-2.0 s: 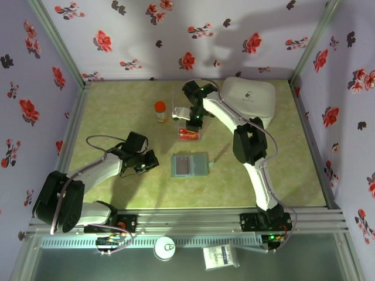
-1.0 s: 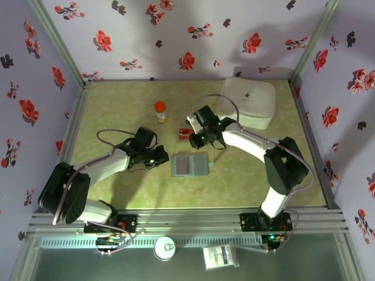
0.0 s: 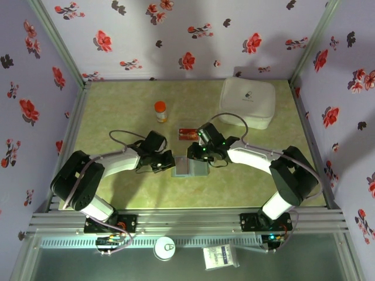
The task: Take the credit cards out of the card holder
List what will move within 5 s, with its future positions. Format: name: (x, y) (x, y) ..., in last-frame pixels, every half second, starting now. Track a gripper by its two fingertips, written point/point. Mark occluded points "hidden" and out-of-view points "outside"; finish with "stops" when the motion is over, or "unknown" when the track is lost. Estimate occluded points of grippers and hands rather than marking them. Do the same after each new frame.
robot's left gripper: (174, 163)/(174, 163) (173, 164)/(173, 164) (173, 164)/(173, 164) (173, 164)/(173, 164) (173, 164)/(173, 164) (171, 164)/(171, 164) (175, 160)/(177, 159) (181, 161)/(185, 159) (180, 161)/(185, 159) (183, 160)/(185, 159) (185, 157)/(188, 156)
robot's right gripper: (188, 153)/(191, 153) (182, 156)/(186, 157) (180, 161)/(184, 162) (181, 163)/(185, 164) (183, 162)/(188, 163) (185, 163)/(190, 164) (187, 163)/(190, 164) (188, 162)/(190, 163) (188, 162)/(190, 163) (188, 162)/(190, 163) (195, 155)/(198, 156)

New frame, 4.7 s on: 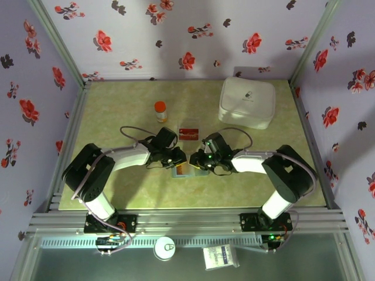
robot's left gripper: (183, 159)/(186, 158) (189, 154)/(192, 153) (199, 157)/(202, 156) (202, 160)/(207, 158) (197, 156)/(201, 154) (178, 159)/(182, 157) (173, 162)/(176, 161) (174, 165)/(176, 164) stops
robot's right gripper: (189, 160)/(191, 161) (200, 154)/(202, 155) (206, 153)/(209, 155) (208, 155)/(212, 156) (208, 156)/(211, 157) (192, 156)/(195, 157) (185, 158)/(188, 159) (184, 159)/(187, 160) (184, 159)/(187, 160) (185, 160)/(188, 161) (188, 162)/(192, 162)

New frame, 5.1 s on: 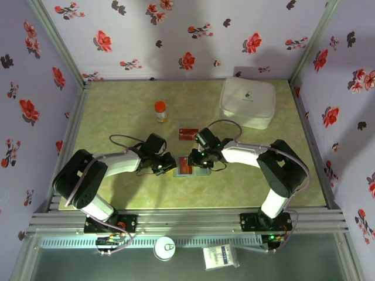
red credit card: (186, 165) (186, 165) (186, 165) (186, 166) (187, 165) (187, 165) (187, 165) (187, 165) (188, 164) (191, 162) (195, 154)
robot's left gripper: (174, 165)/(175, 164) (178, 159)/(178, 159) (180, 161)/(180, 161) stops
robot's right gripper: (189, 161)/(192, 162) (188, 160)/(192, 160) (185, 161)/(189, 162) (187, 162)/(190, 163) (187, 162)/(190, 162) (190, 160)/(193, 161) (191, 161)/(194, 162) (189, 161)/(191, 162) (190, 160)/(191, 161) (194, 159)/(195, 159) (200, 158)/(200, 158)

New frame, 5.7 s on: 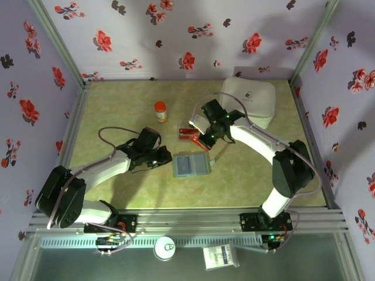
red credit card: (200, 142) (193, 134) (189, 130) (188, 133) stops
robot's left gripper: (169, 156)/(170, 156) (160, 159)/(161, 159) (157, 158)/(158, 158) (158, 159)/(159, 159) (163, 159)/(163, 159) (168, 160)/(169, 160) stops
robot's right gripper: (201, 139)/(201, 139) (191, 127)/(191, 127) (189, 127)/(189, 126) (190, 128)/(190, 125) (193, 121)/(194, 119) (194, 120)/(194, 120) (190, 122)/(190, 121) (189, 123)/(189, 123) stops

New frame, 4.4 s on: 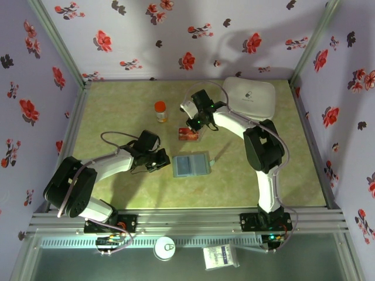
robot's left gripper: (169, 160)/(169, 160) (169, 160)/(169, 160) (169, 161)/(169, 160) (169, 161)/(169, 160) (169, 160)/(170, 160) (169, 160)/(170, 160) (169, 161)/(170, 161) (169, 161)/(170, 161) (175, 163)/(175, 163) (175, 166)/(175, 166) (174, 167)/(174, 167)
robot's right gripper: (189, 123)/(189, 123) (189, 124)/(189, 124) (189, 127)/(189, 127) (188, 122)/(188, 122) (187, 124)/(187, 124) (188, 124)/(188, 123) (189, 128)/(189, 128) (190, 122)/(190, 122) (190, 140)/(191, 140) (193, 146)/(194, 145) (188, 154)/(191, 154)

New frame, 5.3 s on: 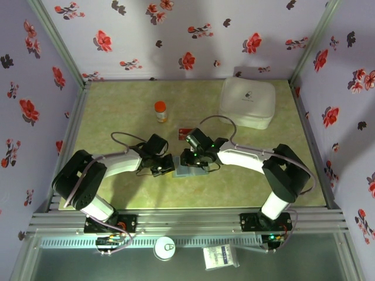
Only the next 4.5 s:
robot's left gripper: (173, 167)/(173, 167) (171, 166)/(171, 166) (170, 166)/(170, 166) (170, 167)/(170, 167) (170, 167)/(170, 167) (170, 167)/(170, 167) (170, 163)/(170, 163) (174, 159)/(177, 158) (176, 162)/(180, 160) (178, 161)/(182, 159)
robot's right gripper: (182, 160)/(187, 160) (179, 163)/(183, 163) (178, 162)/(183, 163) (176, 161)/(179, 161) (177, 163)/(180, 163) (181, 163)/(185, 164) (185, 163)/(187, 164) (184, 162)/(187, 163) stops

